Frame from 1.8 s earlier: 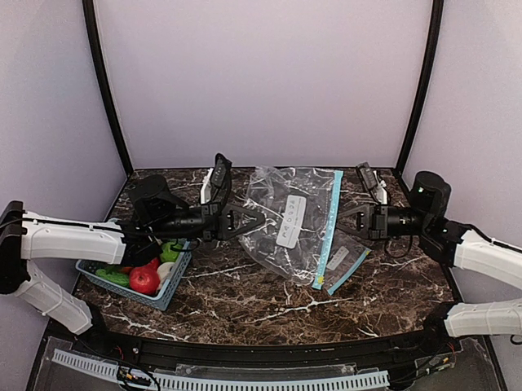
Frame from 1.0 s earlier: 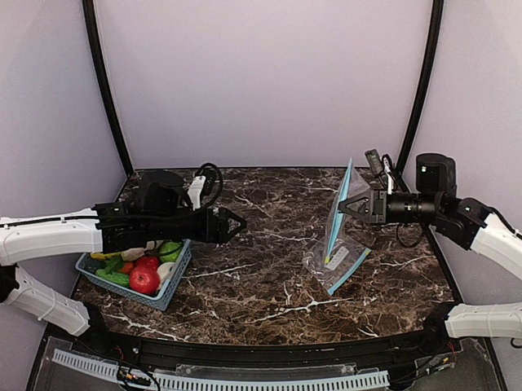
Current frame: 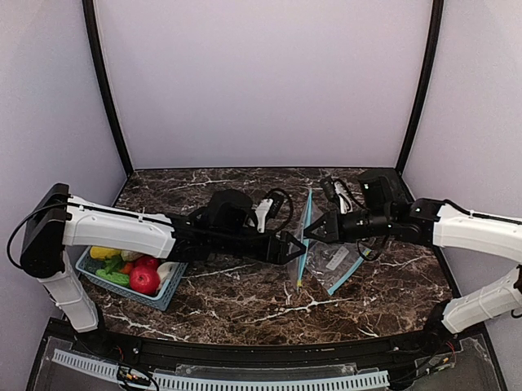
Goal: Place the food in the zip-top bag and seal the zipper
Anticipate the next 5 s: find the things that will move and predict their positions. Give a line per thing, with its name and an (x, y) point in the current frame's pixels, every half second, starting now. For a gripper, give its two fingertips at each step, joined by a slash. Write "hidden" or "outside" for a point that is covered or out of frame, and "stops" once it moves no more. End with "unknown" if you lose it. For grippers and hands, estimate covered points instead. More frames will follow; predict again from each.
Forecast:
large clear zip-top bag: (303, 242) (301, 241) (298, 240) (291, 236) (297, 236) stops
robot's left gripper: (285, 247)/(304, 250) (286, 241)/(301, 243) (288, 238)/(289, 238) (260, 231)/(260, 231) (273, 230)/(274, 230) (272, 248)/(281, 249) (240, 230)/(266, 235) (148, 224)/(177, 224) (127, 230)/(155, 230) (133, 242)/(159, 238) (136, 246)/(160, 241)
robot's right gripper: (305, 233)/(305, 233) (302, 234)/(302, 234) (303, 236)/(304, 236) (311, 233)/(312, 233) (316, 227)/(316, 227) (310, 232)/(310, 232) (306, 228)/(306, 228) (302, 230)/(302, 230) (299, 228)/(299, 228) stops

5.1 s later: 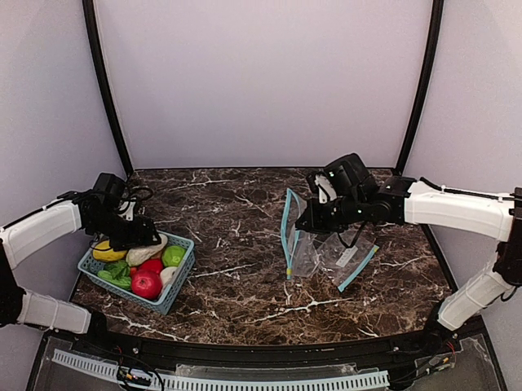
large clear zip-top bag: (299, 238) (299, 235) (299, 235) (299, 235) (293, 233) (284, 232) (282, 232) (294, 239) (289, 249) (293, 252) (299, 252)
white radish with green leaves: (140, 255) (134, 261) (134, 254) (134, 246) (166, 241) (225, 249) (259, 257) (266, 251) (268, 244) (268, 247) (272, 250)
robot's left gripper: (137, 246)/(160, 241) (138, 254)/(155, 251) (134, 253)/(155, 250) (135, 251)/(149, 249) (167, 229)/(180, 227) (245, 237)/(257, 234) (266, 248)/(279, 244) (269, 239)/(282, 235) (271, 225)/(284, 220) (269, 229)/(281, 223) (273, 235)/(285, 228)
robot's right gripper: (296, 225)/(297, 225) (298, 222)/(298, 222) (297, 222)/(297, 222) (297, 225)/(297, 225) (294, 221)/(294, 221) (287, 228)/(288, 228) (285, 228)/(285, 228) (284, 230)/(284, 230) (282, 241)/(282, 241) (275, 236)/(275, 236) (277, 235)/(278, 235)

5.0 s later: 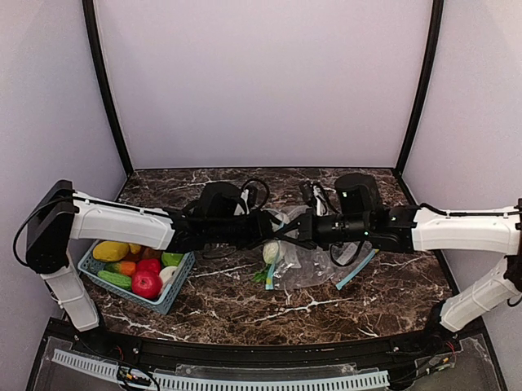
large clear zip-top bag: (299, 253) (297, 247) (294, 243) (294, 245) (281, 248) (282, 249) (282, 248) (285, 248) (287, 249) (282, 252) (279, 256)
white radish with green leaves: (272, 250) (272, 245) (275, 242) (279, 249) (281, 256) (281, 257) (279, 259) (281, 262) (282, 264) (278, 267) (276, 270)
robot's left gripper: (274, 234)/(285, 228) (273, 227)/(284, 220) (274, 224)/(284, 217) (277, 231)/(289, 223) (256, 231)/(276, 222) (249, 250)/(264, 244) (258, 254)/(263, 252) (270, 243)/(270, 242) (272, 244)/(273, 244) stops
robot's right gripper: (277, 235)/(277, 235) (281, 238)/(281, 238) (280, 233)/(280, 233) (281, 231)/(281, 231) (284, 231)/(284, 231) (283, 232)/(283, 232) (283, 233)/(283, 233) (298, 235)/(298, 235) (305, 239)/(311, 241) (282, 239)/(305, 244) (270, 261)/(296, 263)

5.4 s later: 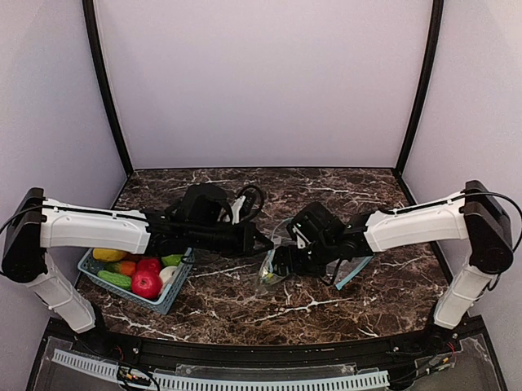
large clear zip-top bag: (278, 257) (277, 257) (279, 254) (278, 252) (278, 251) (279, 251) (281, 248) stops
white radish with green leaves: (273, 272) (271, 273) (279, 271) (279, 270) (280, 269) (280, 268) (286, 266) (287, 262) stops
robot's left gripper: (272, 246)/(272, 246) (267, 245)/(267, 245) (264, 245)/(265, 245) (264, 245)/(265, 245) (264, 246)/(264, 246) (264, 245)/(264, 245) (256, 248)/(259, 248) (232, 238)/(254, 236) (157, 228)/(184, 220) (128, 267)/(157, 257) (131, 276)/(159, 266)
robot's right gripper: (270, 271)/(296, 272) (271, 266)/(298, 268) (281, 244)/(307, 248) (280, 242)/(302, 246) (273, 230)/(289, 233) (279, 237)/(281, 237) (282, 234)/(282, 234) stops

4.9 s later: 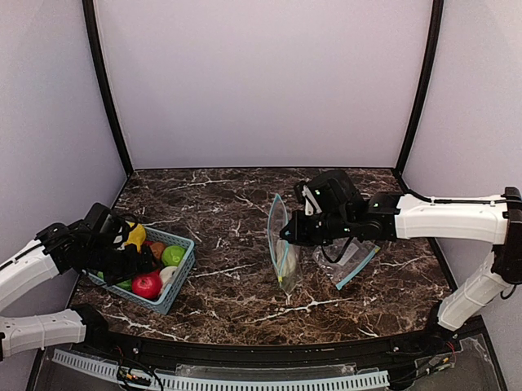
large clear zip-top bag: (284, 246) (284, 246) (284, 246) (283, 247) (281, 247) (280, 249) (281, 252) (282, 254) (279, 255) (275, 255) (273, 255)
white radish with green leaves: (286, 261) (286, 261) (286, 261) (286, 261) (283, 261) (282, 261) (285, 263) (289, 266) (287, 267) (284, 269) (283, 271)
red apple: (146, 284) (146, 284) (146, 284) (144, 253) (210, 226) (262, 215) (266, 218) (260, 226) (259, 231) (261, 236) (265, 246)
robot's left gripper: (130, 275)/(159, 265) (130, 281)/(156, 272) (132, 281)/(155, 274) (123, 248)/(146, 244) (192, 212)/(211, 211) (259, 204)/(278, 203) (255, 206)/(275, 206) (247, 216)/(268, 217) (245, 224)/(266, 226) (251, 224)/(274, 224) (250, 225)/(277, 225)
robot's right gripper: (282, 233)/(282, 233) (282, 233)/(282, 233) (282, 233)/(282, 233) (282, 234)/(282, 234) (279, 237)/(279, 237) (278, 238)/(278, 238) (278, 238)/(278, 238) (277, 238)/(277, 238) (272, 233)/(272, 234) stops

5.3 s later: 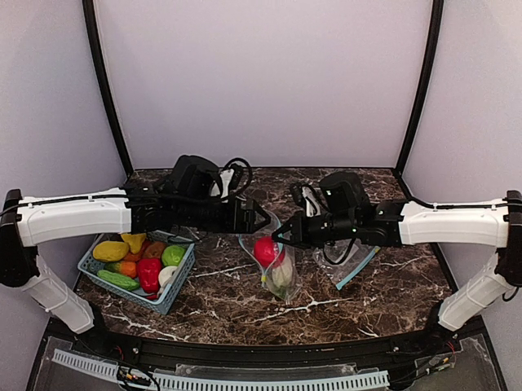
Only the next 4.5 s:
robot's left gripper: (243, 221)/(269, 220) (193, 223)/(222, 222) (127, 234)/(157, 225) (106, 243)/(129, 223) (97, 254)/(114, 229) (100, 261)/(112, 240) (102, 258)/(111, 240) (100, 257)/(109, 240) (102, 261)/(113, 242) (104, 257)/(114, 240)

